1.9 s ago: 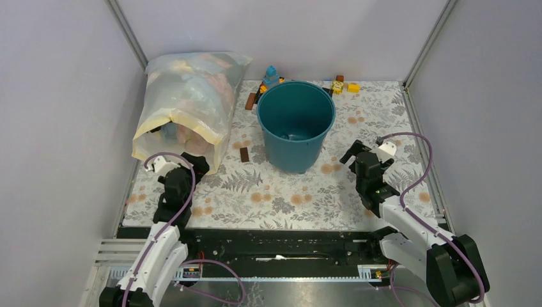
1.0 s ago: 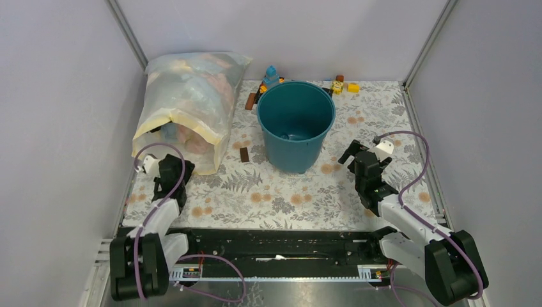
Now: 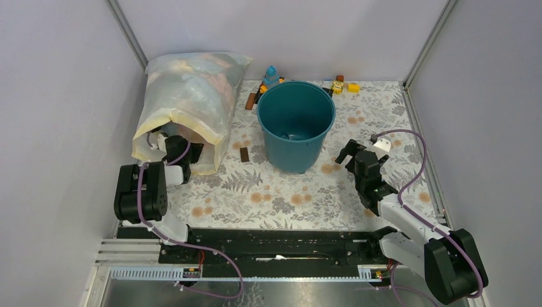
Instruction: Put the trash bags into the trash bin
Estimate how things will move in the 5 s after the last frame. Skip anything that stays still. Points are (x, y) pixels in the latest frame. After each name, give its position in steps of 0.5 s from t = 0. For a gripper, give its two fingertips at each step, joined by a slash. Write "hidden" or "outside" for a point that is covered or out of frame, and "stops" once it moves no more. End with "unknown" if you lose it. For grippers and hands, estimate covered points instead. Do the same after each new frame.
pink plastic trash bag: (195, 136) (191, 134) (185, 134) (182, 147) (185, 174) (202, 164) (207, 162) (227, 161) (269, 174) (297, 195) (287, 198)
teal trash bin: (296, 126) (296, 126) (296, 126) (296, 126) (296, 126) (294, 124) (287, 114) stops
robot's left gripper: (201, 144)/(201, 144) (191, 139)/(191, 139) (159, 125)/(159, 125) (157, 114)/(157, 114) (184, 112)/(184, 112) (196, 118)/(196, 118) (201, 117)/(201, 117) (238, 120)/(238, 120) (291, 146)/(291, 146) (277, 156)/(277, 156) (232, 169)/(232, 169)
robot's right gripper: (343, 150)/(364, 159) (342, 149)/(363, 158) (342, 150)/(363, 158) (341, 150)/(363, 159) (320, 156)/(340, 156) (303, 163)/(319, 157) (292, 148)/(308, 143) (300, 144)/(318, 140) (304, 158)/(320, 152) (305, 172)/(320, 168) (314, 186)/(329, 190)

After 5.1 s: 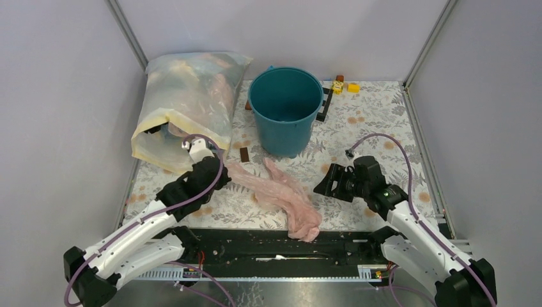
pink plastic trash bag: (282, 197) (282, 197) (282, 195) (303, 176) (294, 181) (287, 192) (284, 191) (280, 187) (281, 187) (292, 188) (285, 189)
robot's left gripper: (226, 169)/(226, 169) (226, 168)/(226, 168) (222, 168)/(222, 168) (194, 156)/(194, 156) (231, 164)/(239, 162) (262, 191)/(272, 193) (279, 224)/(292, 233) (297, 225)/(308, 236) (297, 224)/(297, 224) (272, 215)/(272, 215) (264, 216)/(264, 216)
robot's right gripper: (314, 190)/(328, 193) (309, 211)/(321, 211) (319, 211)/(319, 211) (344, 187)/(344, 187) (316, 189)/(319, 189) (303, 191)/(319, 190) (307, 206)/(322, 206) (305, 209)/(317, 208) (313, 205)/(314, 205) (329, 189)/(335, 191) (306, 200)/(320, 200)

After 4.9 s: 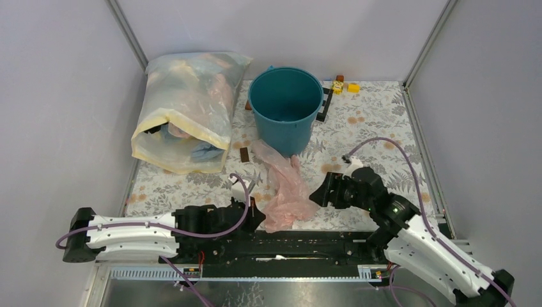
pink plastic trash bag: (285, 189) (284, 188) (286, 186) (314, 194) (305, 195) (300, 195) (300, 194) (292, 191) (291, 188) (299, 176) (307, 173)
robot's left gripper: (265, 215)/(265, 215) (263, 214)/(263, 214) (252, 211)/(252, 211) (256, 213)/(267, 217) (281, 213)/(295, 223) (295, 195)/(310, 204) (293, 188)/(293, 188) (277, 183)/(277, 183) (275, 183)/(275, 183) (243, 169)/(243, 169) (233, 173)/(233, 173)
robot's right gripper: (310, 197)/(324, 197) (303, 210)/(313, 210) (312, 191)/(312, 191) (321, 177)/(321, 177) (310, 181)/(310, 181) (303, 182)/(303, 182) (303, 183)/(307, 183) (310, 191)/(324, 193) (307, 198)/(312, 199) (330, 189)/(330, 189) (338, 190)/(339, 190)

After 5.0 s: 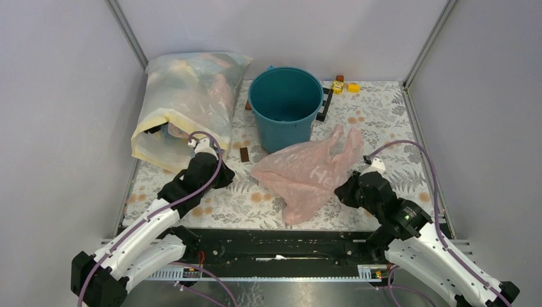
pink plastic trash bag: (307, 173) (293, 184) (289, 184) (288, 187) (281, 190) (275, 192) (276, 191) (278, 192) (274, 189) (274, 167) (282, 126)
robot's left gripper: (233, 173)/(233, 173) (246, 180)/(261, 178) (246, 188)/(263, 186) (250, 187)/(264, 184) (251, 177)/(263, 174) (251, 161)/(266, 160) (241, 160)/(258, 159) (230, 188)/(246, 183) (228, 194)/(243, 187) (225, 187)/(238, 179) (223, 160)/(236, 155)
robot's right gripper: (335, 190)/(336, 190) (311, 201)/(311, 201) (302, 192)/(319, 192) (308, 171)/(329, 170) (278, 199)/(294, 195) (290, 192)/(311, 186) (298, 181)/(317, 176) (294, 178)/(311, 174) (294, 179)/(294, 179) (280, 161)/(280, 161) (304, 106)/(304, 106)

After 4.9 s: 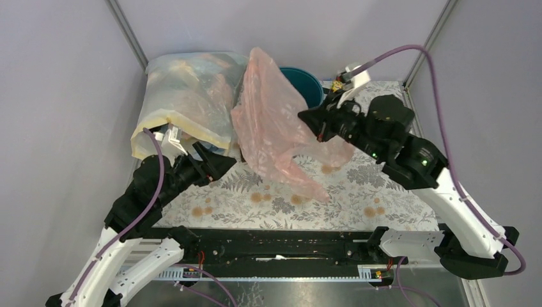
pink plastic trash bag: (279, 129) (300, 108) (295, 122) (291, 124) (286, 121) (286, 120) (286, 120) (286, 120) (285, 120) (279, 118) (278, 122)
robot's left gripper: (223, 164)/(236, 158) (242, 140)/(258, 135) (262, 149)/(277, 147) (265, 149)/(282, 151) (251, 147)/(277, 154) (253, 136)/(279, 146) (266, 151)/(279, 158) (250, 141)/(267, 147) (252, 140)/(252, 140) (243, 129)/(243, 129) (242, 130)/(242, 130)
robot's right gripper: (299, 112)/(299, 112) (314, 95)/(314, 95) (296, 105)/(308, 102) (297, 109)/(303, 108) (290, 111)/(295, 110) (288, 111)/(293, 110) (287, 111)/(292, 110) (287, 112)/(293, 110) (279, 113)/(301, 108) (317, 69)/(341, 72) (313, 89)/(313, 89)

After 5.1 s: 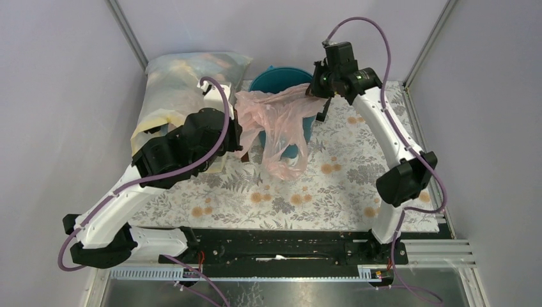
pink plastic trash bag: (278, 123) (286, 115) (288, 107) (287, 106) (284, 105) (284, 101) (283, 94) (284, 92) (284, 89) (285, 91) (285, 93)
robot's left gripper: (241, 128)/(241, 128) (247, 102)/(247, 102) (251, 94)/(251, 94) (249, 91)/(249, 91) (246, 91)/(246, 91) (235, 89)/(235, 89) (220, 82)/(222, 82) (202, 82)/(213, 81) (199, 82)/(210, 80) (222, 90)/(229, 88) (230, 99)/(236, 97)
robot's right gripper: (307, 93)/(307, 93) (284, 112)/(284, 112) (288, 79)/(301, 77) (302, 114)/(322, 97) (311, 121)/(331, 101) (338, 94)/(338, 94) (345, 69)/(345, 69) (351, 68)/(355, 68) (360, 64)/(367, 65) (356, 73)/(364, 75) (341, 96)/(349, 98)

